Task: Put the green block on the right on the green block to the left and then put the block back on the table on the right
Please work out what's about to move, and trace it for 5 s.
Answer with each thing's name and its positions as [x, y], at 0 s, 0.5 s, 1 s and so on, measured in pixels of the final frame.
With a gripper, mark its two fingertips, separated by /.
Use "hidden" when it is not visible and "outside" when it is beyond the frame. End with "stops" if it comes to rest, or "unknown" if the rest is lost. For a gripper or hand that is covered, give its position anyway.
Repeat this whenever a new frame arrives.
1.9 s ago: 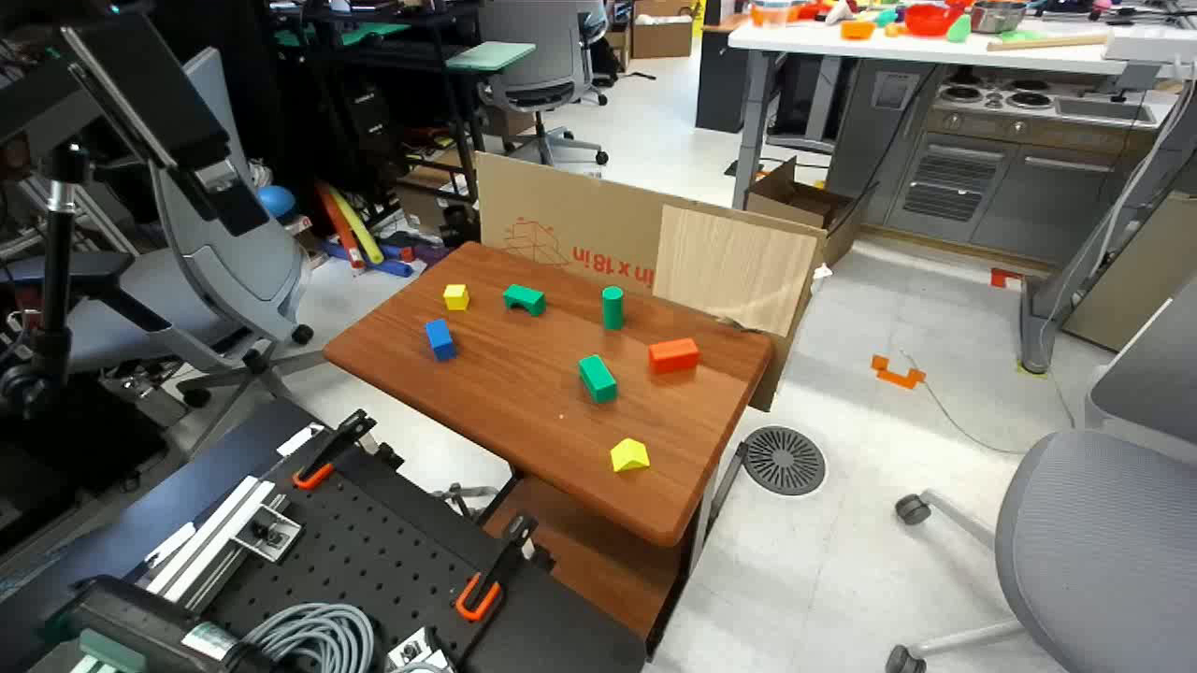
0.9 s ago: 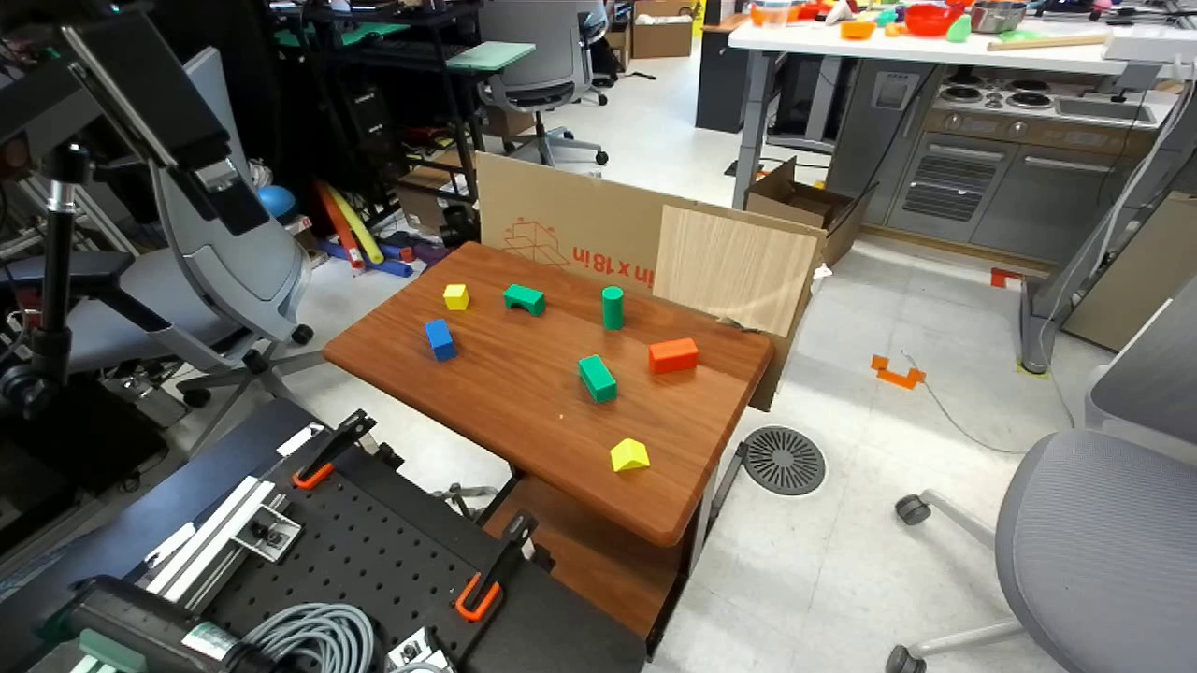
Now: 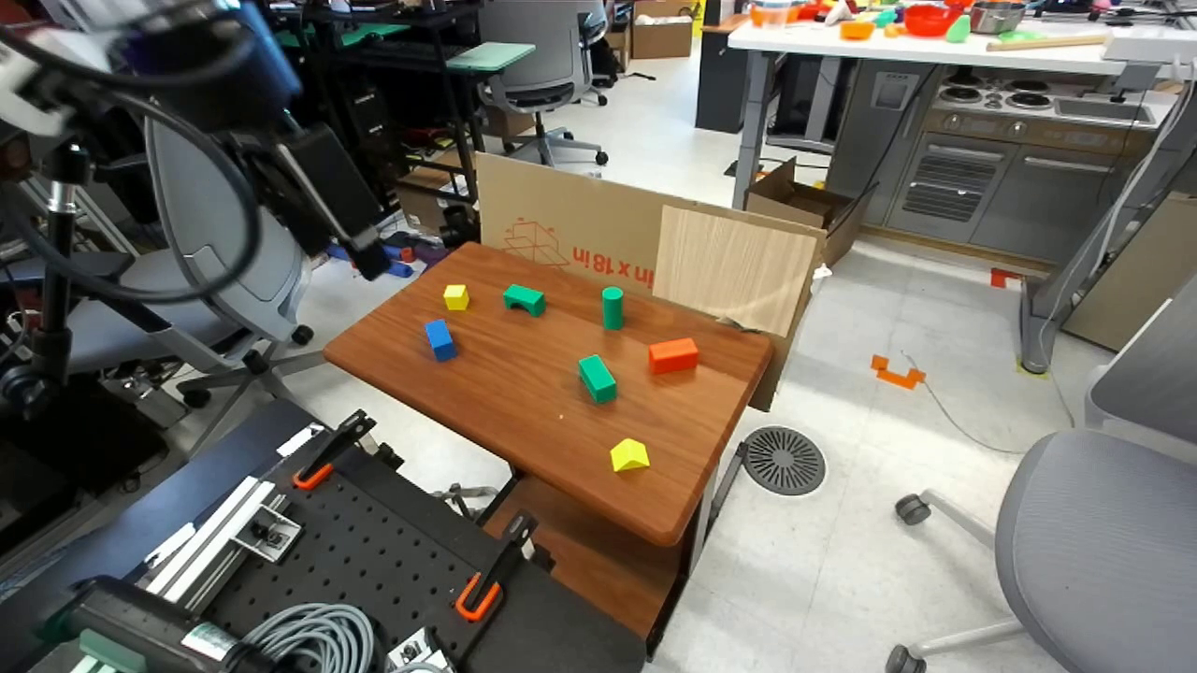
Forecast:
green rectangular block: [597, 378] [597, 378] [597, 378] [597, 378] [597, 378] [597, 378] [597, 378] [597, 378] [597, 378] [597, 379] [569, 336]
gripper: [377, 270]/[323, 249] [500, 333]/[437, 311] [532, 353]/[487, 313] [576, 362]/[547, 316] [591, 370]/[578, 322] [590, 384]/[578, 338] [602, 391]/[589, 347] [606, 390]/[586, 349] [614, 393]/[587, 356] [613, 404]/[585, 370] [608, 388]/[585, 364]

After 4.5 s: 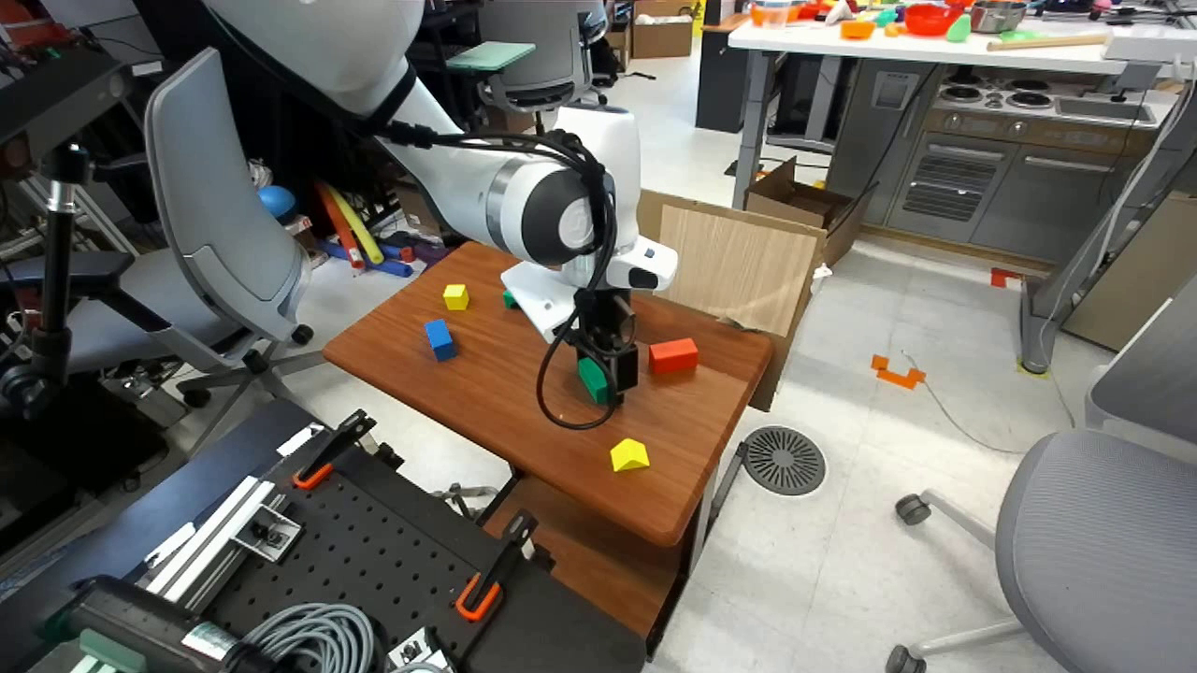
green rectangular block: [597, 380] [567, 333] [537, 287] [513, 238] [513, 234] [518, 257] [522, 283] [523, 285] [524, 288] stops
gripper: [613, 404]/[585, 370] [606, 386]/[583, 363] [566, 313]/[536, 300] [537, 241]/[503, 235] [536, 237]/[504, 231] [543, 263]/[512, 257] [542, 289]/[512, 282] [542, 293]/[512, 286] [549, 285]/[505, 275] [545, 285]/[501, 275] [551, 297]/[510, 285]

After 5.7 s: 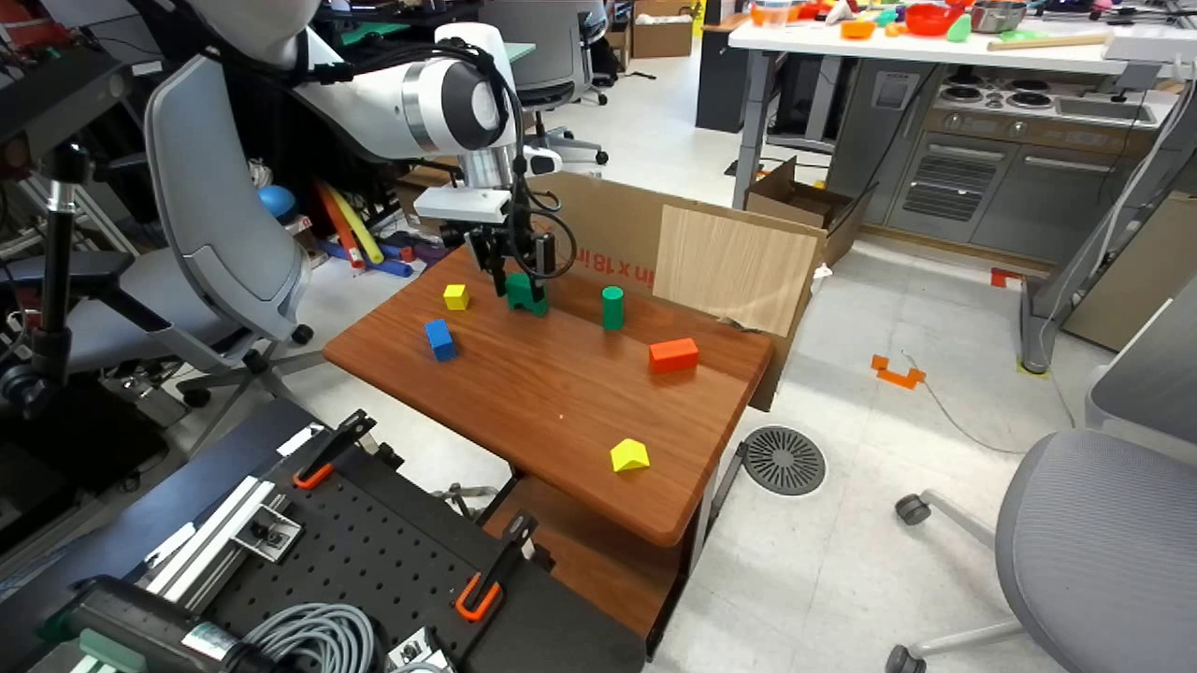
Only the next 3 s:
green rectangular block: [526, 288] [527, 288] [537, 300] [579, 328] [602, 357] [605, 374] [609, 379]
gripper: [538, 298]/[505, 293] [542, 295]/[509, 293] [538, 316]/[505, 304] [595, 355]/[569, 327] [595, 383]/[578, 351] [591, 391]/[583, 358] [593, 399]/[584, 353]

